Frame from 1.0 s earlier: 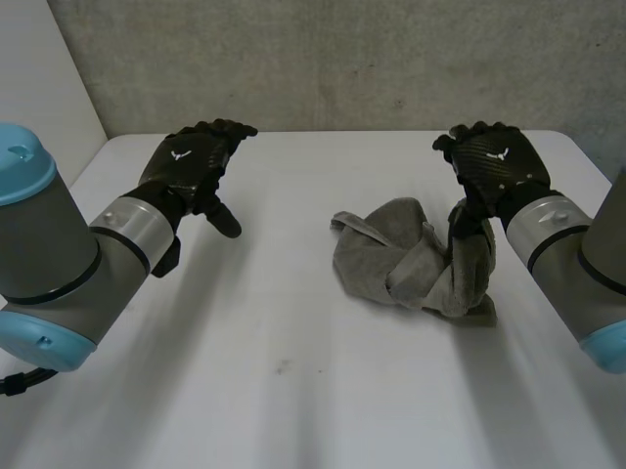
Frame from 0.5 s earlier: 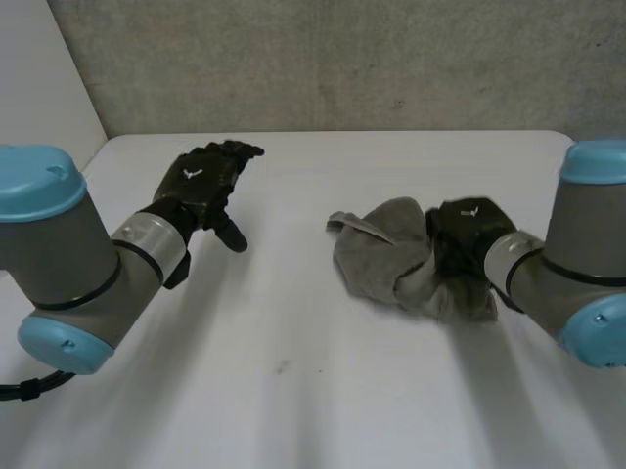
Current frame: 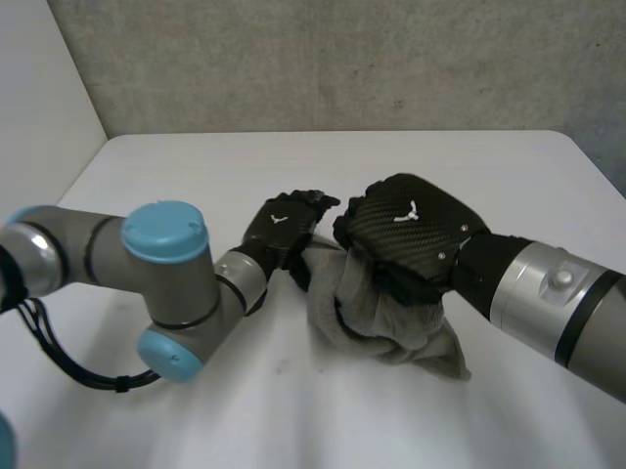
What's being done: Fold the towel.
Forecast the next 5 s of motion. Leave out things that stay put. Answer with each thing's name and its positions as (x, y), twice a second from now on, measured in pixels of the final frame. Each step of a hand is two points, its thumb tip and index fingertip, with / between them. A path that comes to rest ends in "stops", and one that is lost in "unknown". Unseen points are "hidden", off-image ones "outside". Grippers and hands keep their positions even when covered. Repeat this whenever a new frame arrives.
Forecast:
gray towel: (379, 298) (353, 221) (341, 244) (339, 280) (321, 272) (297, 196) (278, 77) (288, 120) (305, 203) (315, 252) (313, 249)
left robot hand: (307, 284)/(336, 201) (244, 186)/(260, 136) (217, 218)/(230, 182) (211, 270)/(226, 235) (189, 237)/(207, 197) outside outside outside outside (178, 307)/(197, 281) (161, 292)/(174, 274)
right robot hand: (370, 276)/(341, 241) (412, 182)/(385, 144) (421, 233)/(389, 196) (426, 280)/(409, 208) (417, 271)/(407, 190) outside outside outside outside (469, 306)/(464, 247) (459, 296)/(453, 253)

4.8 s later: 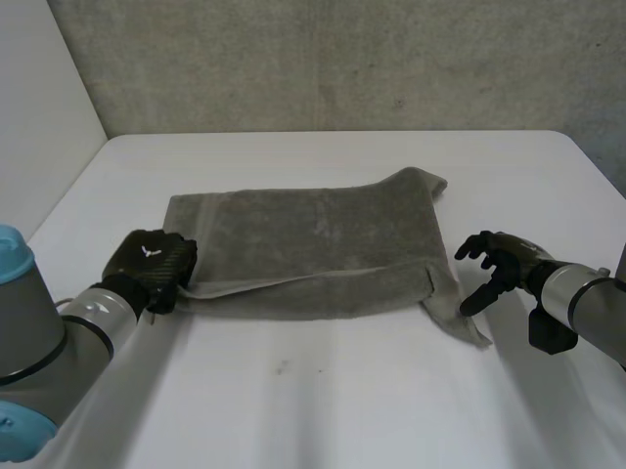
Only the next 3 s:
gray towel: (315, 252) (311, 245) (315, 189) (320, 132) (307, 128) (316, 265) (331, 266)
left robot hand: (171, 301)/(185, 282) (145, 278)/(158, 261) (134, 174)/(147, 152) (122, 70)/(136, 44) (144, 158)/(154, 137) (145, 318)/(161, 296) (176, 238)/(190, 220)
right robot hand: (465, 310)/(458, 257) (451, 277)/(446, 248) (477, 159)/(469, 131) (504, 41)/(491, 15) (446, 180)/(432, 156) (474, 297)/(459, 280) (486, 235)/(471, 217)

